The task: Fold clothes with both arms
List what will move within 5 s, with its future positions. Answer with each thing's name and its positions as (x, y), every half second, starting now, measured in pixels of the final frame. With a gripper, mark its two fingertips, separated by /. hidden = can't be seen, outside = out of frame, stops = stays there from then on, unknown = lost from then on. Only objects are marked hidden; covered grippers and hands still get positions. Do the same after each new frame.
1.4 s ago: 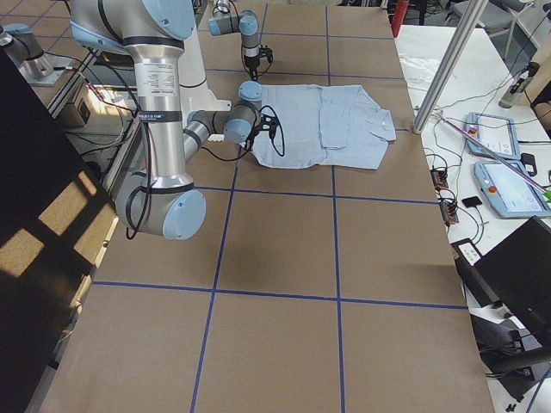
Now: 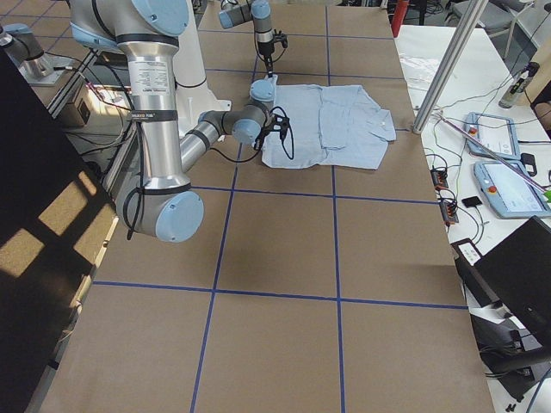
light blue shirt: (325, 127) (328, 127) (330, 127) (335, 126) (342, 125) (347, 125) (351, 125) stops
robot's left gripper: (271, 78)/(271, 78) (273, 78)/(273, 78) (279, 75)/(279, 75) (297, 69)/(297, 69) (315, 68)/(315, 68) (336, 59)/(336, 59) (352, 66)/(352, 66) (359, 74)/(359, 74) (360, 75)/(360, 75) (360, 71)/(363, 75) (358, 64)/(363, 69)
robot's right gripper: (260, 149)/(260, 149) (266, 149)/(266, 149) (278, 142)/(278, 142) (301, 137)/(301, 138) (333, 134)/(333, 134) (358, 132)/(358, 132) (375, 133)/(375, 133) (376, 142)/(376, 142) (374, 140)/(374, 140) (375, 130)/(371, 142) (350, 138)/(346, 155)

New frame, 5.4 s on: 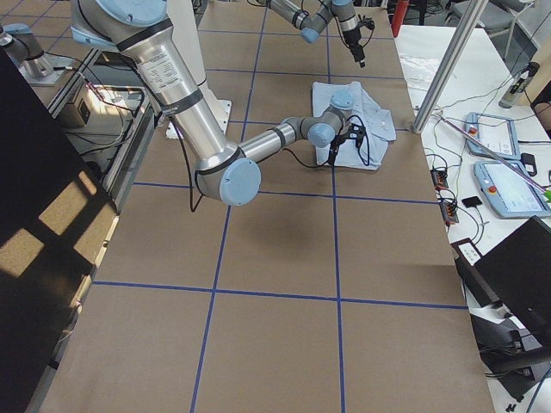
light blue shirt: (351, 127) (351, 127) (351, 127) (351, 127) (351, 127) (344, 132) (332, 141) (318, 148) (302, 152) (285, 155) (275, 157)
robot's left gripper: (357, 63)/(362, 68) (357, 63)/(362, 68) (356, 63)/(361, 68) (356, 63)/(361, 68) (356, 63)/(361, 68) (356, 63)/(361, 68) (356, 63)/(361, 68) (356, 63)/(361, 68) (355, 64)/(360, 69) (351, 69)/(355, 73) (322, 83)/(328, 86)
robot's right gripper: (332, 151)/(328, 168) (328, 156)/(325, 169) (328, 159)/(326, 166) (330, 159)/(328, 165) (330, 160)/(329, 163) (324, 160)/(324, 160) (303, 161)/(303, 161) (254, 160)/(254, 160) (209, 148)/(209, 148) (222, 138)/(221, 148) (270, 121)/(268, 141)

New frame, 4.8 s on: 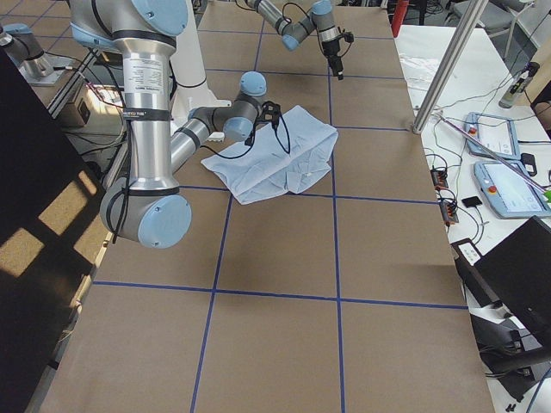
light blue shirt: (275, 157) (275, 157) (275, 157) (275, 157) (276, 157) (276, 157) (276, 157) (289, 150) (308, 138) (312, 137) (315, 136)
robot's left gripper: (332, 79)/(337, 82) (306, 96)/(313, 99) (299, 103)/(304, 107) (298, 105)/(303, 108) (297, 107)/(301, 110) (298, 108)/(300, 111) (299, 109)/(299, 109) (316, 101)/(316, 101) (348, 100)/(348, 100) (369, 100)/(369, 100) (372, 100)/(375, 102)
robot's right gripper: (256, 124)/(254, 143) (286, 117)/(284, 138) (291, 117)/(289, 137) (291, 118)/(289, 138) (291, 118)/(289, 138) (291, 118)/(288, 138) (291, 117)/(288, 138) (291, 117)/(289, 138) (292, 118)/(290, 138) (294, 116)/(292, 137) (296, 115)/(295, 135)

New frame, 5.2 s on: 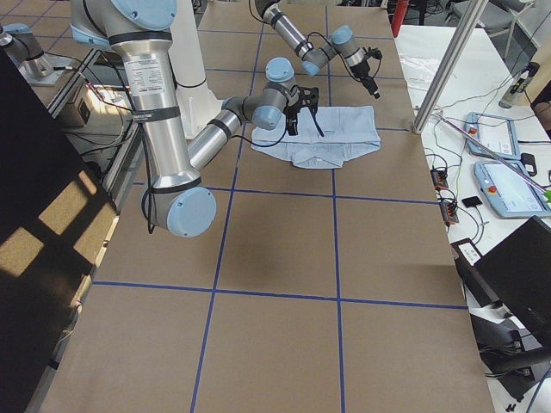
robot's left gripper: (373, 93)/(378, 97) (362, 71)/(366, 74) (349, 59)/(351, 61) (346, 60)/(348, 62) (346, 60)/(348, 63) (346, 62)/(349, 64) (346, 62)/(349, 64) stops
robot's right gripper: (298, 112)/(297, 132) (302, 104)/(301, 122) (291, 109)/(294, 123) (279, 120)/(285, 129) (272, 128)/(280, 135) (269, 131)/(277, 139) (268, 133)/(276, 140) (273, 138)/(281, 146) (277, 149)/(286, 157) (277, 158)/(286, 167) (298, 136)/(307, 145)

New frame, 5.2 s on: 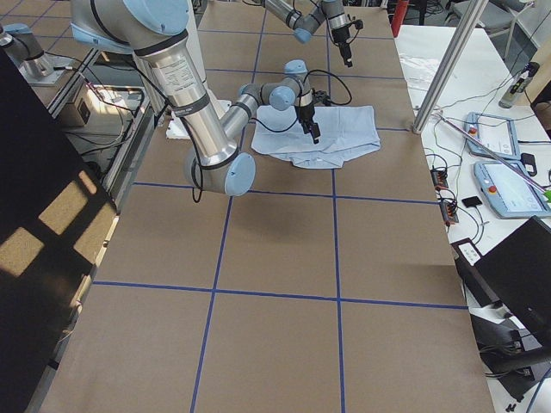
robot's left gripper: (347, 66)/(349, 68) (346, 66)/(349, 69) (346, 67)/(349, 69) (346, 67)/(349, 69) (346, 67)/(349, 70) (346, 68)/(349, 70) (344, 68)/(347, 70) (312, 85)/(316, 87) (278, 97)/(283, 102) (265, 102)/(270, 108) (263, 104)/(266, 109)
robot's right gripper: (308, 135)/(317, 144) (310, 142)/(320, 151) (307, 145)/(317, 154) (305, 145)/(315, 154) (310, 150)/(319, 160) (321, 163)/(331, 173) (319, 147)/(329, 159) (308, 134)/(315, 149) (295, 129)/(299, 146) (289, 128)/(293, 145) (289, 128)/(292, 144)

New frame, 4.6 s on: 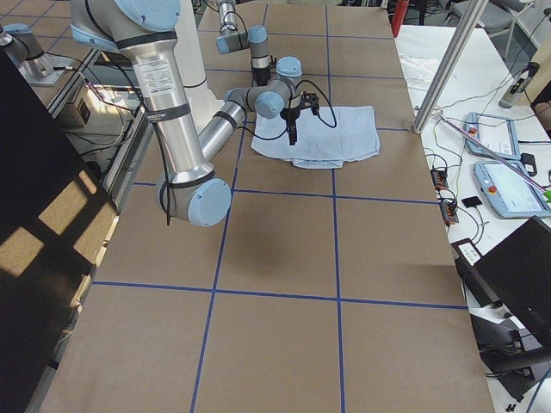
robot's right gripper: (289, 128)/(292, 144) (289, 128)/(292, 144) (289, 127)/(292, 144) (288, 127)/(292, 144) (288, 128)/(291, 144) (288, 127)/(291, 144) (287, 126)/(288, 143) (277, 125)/(273, 141) (262, 126)/(252, 139) (259, 136)/(248, 148) (258, 138)/(247, 150)

